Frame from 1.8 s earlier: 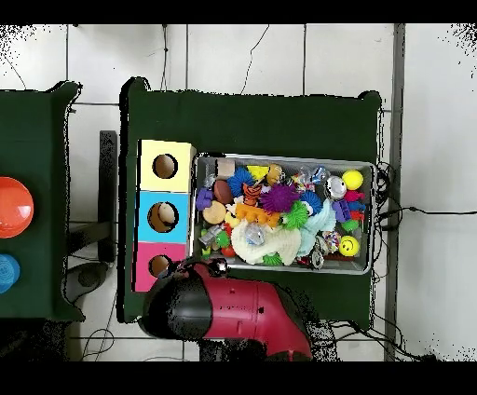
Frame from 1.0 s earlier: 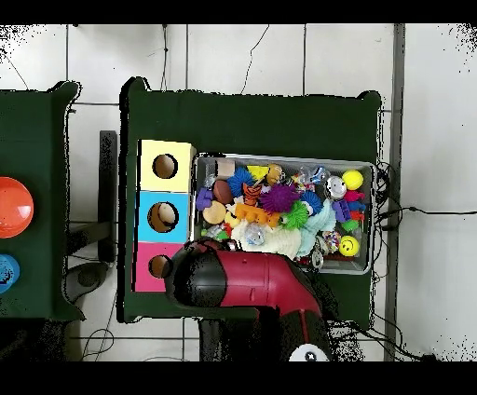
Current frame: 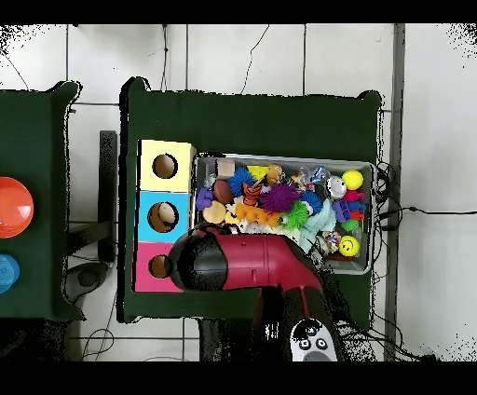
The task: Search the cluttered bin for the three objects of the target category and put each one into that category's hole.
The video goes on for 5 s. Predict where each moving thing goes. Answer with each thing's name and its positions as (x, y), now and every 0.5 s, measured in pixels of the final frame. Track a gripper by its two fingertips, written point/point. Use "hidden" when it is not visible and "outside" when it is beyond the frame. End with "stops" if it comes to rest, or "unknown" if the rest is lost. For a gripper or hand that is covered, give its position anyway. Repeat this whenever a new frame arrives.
robot gripper: (208, 224)/(238, 227) (221, 216)/(250, 219) (246, 210)/(275, 213) (252, 209)/(281, 212) (243, 216)/(271, 218) (241, 227)/(269, 228) (245, 236)/(273, 237) (242, 242)/(269, 243) (233, 251)/(259, 252) (234, 259)/(261, 260) (239, 260)/(265, 262)

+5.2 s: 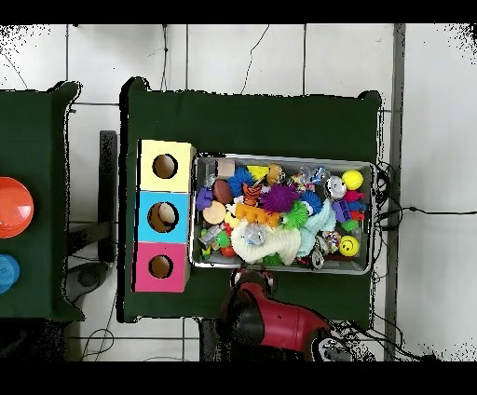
robot gripper: (239, 260)/(266, 262) (229, 262)/(256, 265) (229, 257)/(256, 261) (238, 246)/(266, 250) (244, 237)/(271, 241) (242, 235)/(269, 239) (242, 234)/(269, 238) (243, 235)/(269, 238) (240, 234)/(266, 237) stops

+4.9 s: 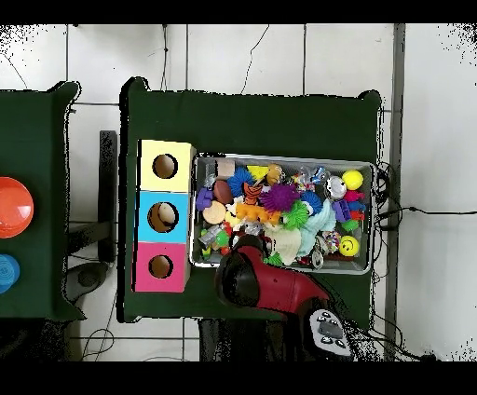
clear plastic capsule ball: (252, 231) (253, 230) (253, 230) (253, 230) (252, 230) (246, 234) (239, 240) hidden hidden (211, 235) hidden
robot gripper: (237, 233)/(263, 235) (238, 231)/(265, 234) (240, 230)/(263, 233) (241, 230)/(262, 233) (241, 230)/(261, 233) (236, 233)/(256, 236) (220, 247)/(241, 250) (205, 257)/(227, 261) (204, 246)/(225, 251) (197, 236)/(219, 240) (182, 243)/(202, 247)

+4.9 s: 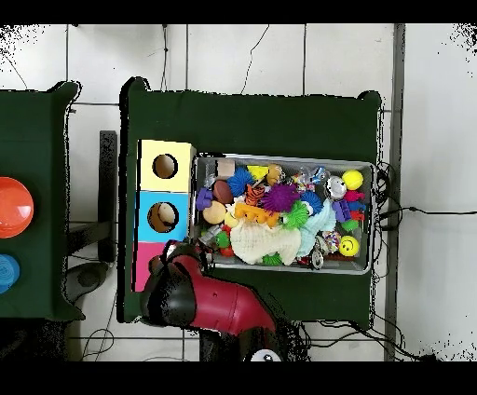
clear plastic capsule ball: hidden (213, 231) (211, 223) (209, 217) stops
robot gripper: (187, 241)/(208, 246) (163, 250)/(176, 253) (154, 263)/(162, 265) (152, 269)/(157, 271) (177, 251)/(190, 255) (197, 235)/(225, 240) (206, 229)/(233, 233) (198, 238)/(224, 241) stops

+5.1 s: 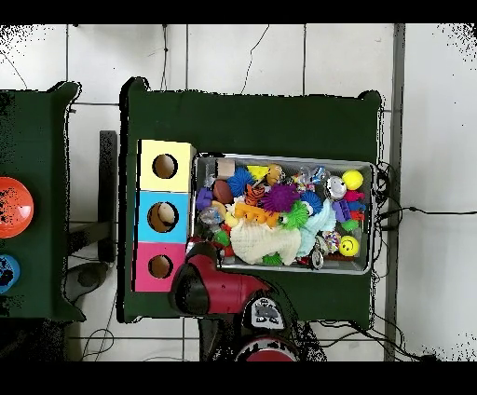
robot gripper: (198, 239)/(222, 242) (195, 243)/(220, 245) (195, 241)/(220, 243) (194, 232)/(219, 234) (196, 225)/(221, 227) (201, 221)/(227, 224) (204, 220)/(230, 222) (202, 221)/(228, 223) (202, 220)/(228, 222) (201, 214)/(227, 216) (199, 206)/(225, 209)

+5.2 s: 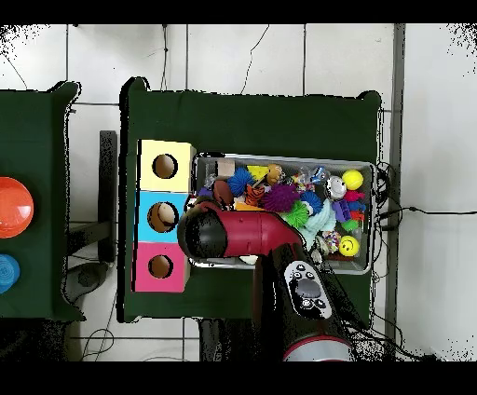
robot gripper: (198, 202)/(224, 204) (200, 200)/(227, 202) (201, 203)/(227, 206) (205, 210)/(231, 212) (215, 216)/(240, 218) (215, 222)/(240, 224) (208, 228)/(233, 230) (203, 226)/(228, 228) (200, 221)/(226, 224) (198, 213)/(224, 215) (198, 212)/(223, 214)

